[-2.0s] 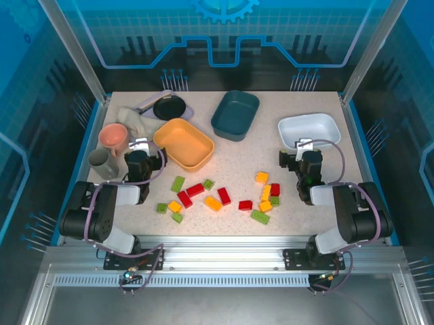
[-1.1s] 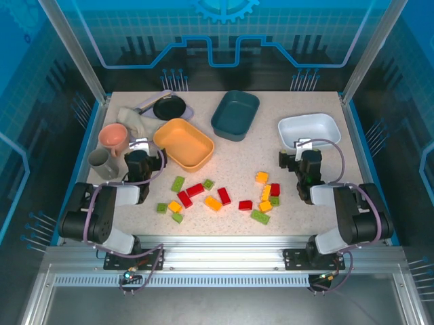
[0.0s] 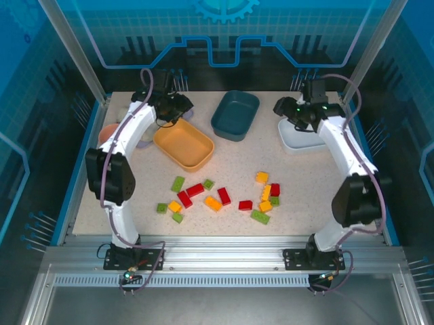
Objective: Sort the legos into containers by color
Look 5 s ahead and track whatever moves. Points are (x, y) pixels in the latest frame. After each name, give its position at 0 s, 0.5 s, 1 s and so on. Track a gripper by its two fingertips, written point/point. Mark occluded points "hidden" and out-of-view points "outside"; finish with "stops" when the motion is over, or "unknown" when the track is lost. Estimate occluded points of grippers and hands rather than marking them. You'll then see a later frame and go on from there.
orange container: (184, 144) (184, 144) (184, 144) (186, 143) (193, 141) (196, 140) stops
dark teal container: (235, 116) (235, 116) (235, 118) (238, 124) (245, 134) (247, 140) (245, 141) (243, 142) stops
white container: (309, 133) (309, 133) (309, 133) (309, 133) (309, 133) (309, 133) (309, 133) (309, 133) (301, 135) (292, 143) (281, 141)
robot's left gripper: (181, 116)/(189, 109) (188, 129)/(197, 122) (188, 135)/(198, 127) (191, 131)/(201, 126) (207, 136)/(208, 136) (214, 138)/(217, 138) (212, 126)/(222, 124) (213, 135)/(224, 130) (210, 138)/(222, 133) (208, 142)/(220, 138) (202, 146)/(214, 142)
robot's right gripper: (278, 109)/(291, 118) (246, 118)/(256, 122) (247, 128)/(250, 129) (257, 135)/(258, 135) (266, 142)/(266, 142) (263, 150)/(264, 150) (258, 146)/(269, 149) (306, 143)/(315, 154) (310, 150)/(310, 150) (309, 157)/(309, 157) (300, 149)/(300, 149)

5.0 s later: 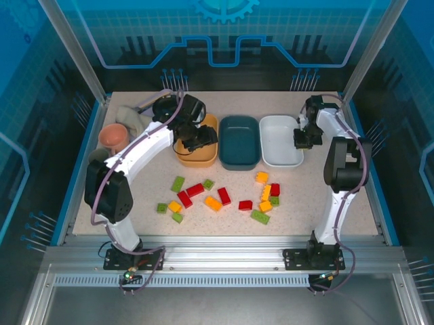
short red lego: (275, 190) (275, 190) (275, 190) (276, 190) (276, 190) (280, 189) (277, 154) (273, 146) stops
robot's left gripper: (202, 146)/(214, 142) (198, 148)/(210, 145) (189, 155)/(205, 149) (193, 180)/(208, 173) (196, 181)/(211, 175) (204, 180)/(219, 174) (221, 159)/(236, 153) (213, 149)/(229, 140) (197, 163)/(213, 153) (167, 210)/(182, 198) (173, 222)/(183, 212)
robot's right gripper: (299, 149)/(299, 149) (289, 146)/(295, 147) (294, 139)/(307, 143) (276, 190)/(289, 192) (271, 193)/(283, 195) (275, 189)/(283, 191) (277, 162)/(285, 163) (269, 148)/(276, 149) (267, 131)/(281, 133) (229, 186)/(242, 179) (216, 201)/(228, 191)

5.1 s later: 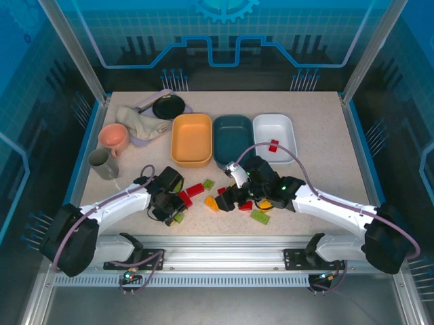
small green lego: (178, 217) (180, 213) (189, 154) (194, 139) (195, 144) (194, 144) (193, 145) (193, 145) hidden hidden (193, 145)
long yellow lego: hidden (265, 192) (265, 192) (265, 192) (265, 192) (265, 192) (265, 192) (260, 183) (236, 150) stops
robot's left gripper: (175, 221)/(183, 213) (179, 215)/(183, 211) (189, 145)/(194, 141) (192, 142)/(196, 139) (188, 140)/(202, 132) (196, 175)/(213, 168) (194, 181)/(212, 174) (193, 168)/(211, 160) (189, 157)/(204, 146) (186, 181)/(202, 172) (178, 191)/(194, 183)
robot's right gripper: (216, 200)/(228, 190) (217, 193)/(229, 184) (224, 152)/(240, 147) (232, 152)/(249, 150) (251, 162)/(268, 162) (257, 187)/(270, 186) (263, 193)/(270, 193) (249, 168)/(253, 168) (232, 149)/(238, 149) (230, 169)/(246, 162) (240, 215)/(252, 198)

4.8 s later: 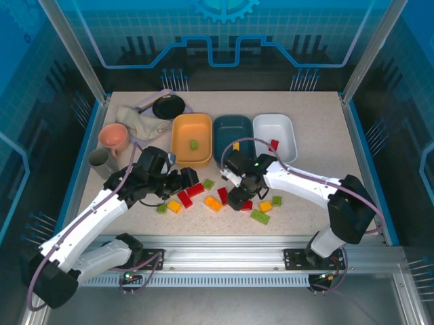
short red lego: (245, 205) hidden hidden (273, 156) (268, 157) hidden hidden hidden hidden hidden (267, 157)
long green lego: hidden hidden hidden (178, 184) (178, 184) (178, 184) (178, 184) (177, 184) (178, 184) (180, 158) (184, 148)
robot's left gripper: (181, 189)/(197, 181) (178, 192)/(193, 183) (177, 195)/(192, 186) (196, 177)/(211, 167) (190, 177)/(206, 168) (169, 180)/(186, 176) (173, 181)/(186, 181) (172, 184)/(182, 184) (174, 184)/(181, 184) (175, 165)/(183, 164) (180, 148)/(186, 147)
robot's right gripper: (235, 203)/(249, 189) (244, 215)/(254, 199) (247, 208)/(252, 202) (269, 159)/(277, 157) (264, 157)/(277, 158) (229, 160)/(242, 157) (221, 173)/(234, 169) (219, 171)/(232, 167) (218, 170)/(230, 166) (220, 158)/(234, 155) (221, 143)/(234, 143)

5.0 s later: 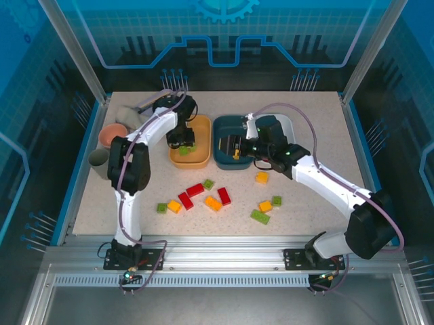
small yellow lego: (262, 177) (262, 177) hidden hidden hidden hidden (228, 135) stops
robot's left gripper: (180, 148)/(186, 147) (177, 150)/(193, 148) (189, 158)/(208, 151) (189, 172)/(206, 163) (187, 171)/(204, 163) (187, 159)/(205, 150) (189, 159)/(207, 150) (180, 165)/(198, 154) (160, 186)/(177, 173) (155, 210)/(169, 194) (158, 217)/(163, 200)
robot's right gripper: (221, 143)/(235, 143) (236, 160)/(255, 161) (249, 178)/(271, 180) (254, 177)/(268, 179) (257, 176)/(265, 177) (225, 150)/(234, 149) (226, 133)/(235, 133) (220, 125)/(235, 124) (219, 163)/(233, 156) (214, 190)/(228, 178) (200, 200)/(212, 186)

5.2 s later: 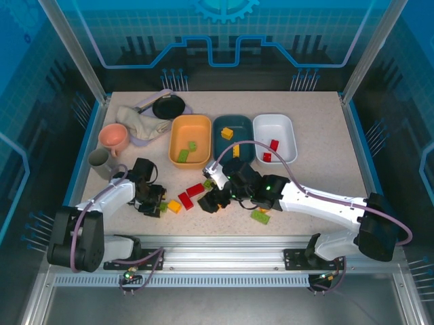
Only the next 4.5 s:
small green lego: (162, 207) (167, 193) (183, 152) (196, 155) (197, 156) (198, 156) (198, 156) (198, 156) hidden (198, 156)
long red lego: hidden (224, 196) (224, 196) (224, 196) (224, 196) (224, 196) (224, 196) (230, 191) (258, 160) (266, 141)
robot's left gripper: (160, 212)/(164, 200) (160, 202)/(163, 195) (184, 152)/(189, 146) (193, 158)/(199, 154) (192, 151)/(206, 142) (176, 161)/(193, 151) (168, 186)/(185, 176) (168, 186)/(185, 176) (184, 178)/(200, 169) (210, 151)/(226, 142)
robot's right gripper: (200, 200)/(212, 186) (204, 189)/(217, 177) (214, 145)/(231, 140) (222, 147)/(239, 146) (236, 158)/(253, 156) (224, 193)/(239, 184) (216, 193)/(230, 188) (220, 192)/(228, 190) (245, 161)/(252, 160) (264, 132)/(270, 133)

